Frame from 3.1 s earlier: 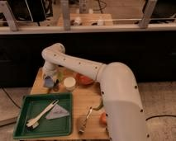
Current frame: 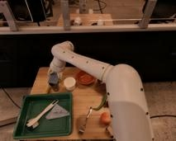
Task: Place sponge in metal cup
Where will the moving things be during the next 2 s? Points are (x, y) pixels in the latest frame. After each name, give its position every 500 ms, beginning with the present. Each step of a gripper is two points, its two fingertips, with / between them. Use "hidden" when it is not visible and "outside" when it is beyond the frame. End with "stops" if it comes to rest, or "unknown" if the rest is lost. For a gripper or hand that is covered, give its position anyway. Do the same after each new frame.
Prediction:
robot's right gripper: (57, 79)/(50, 77) (53, 79)/(52, 79) (54, 81)/(49, 79) (59, 82)/(44, 77) (60, 83)/(43, 77)

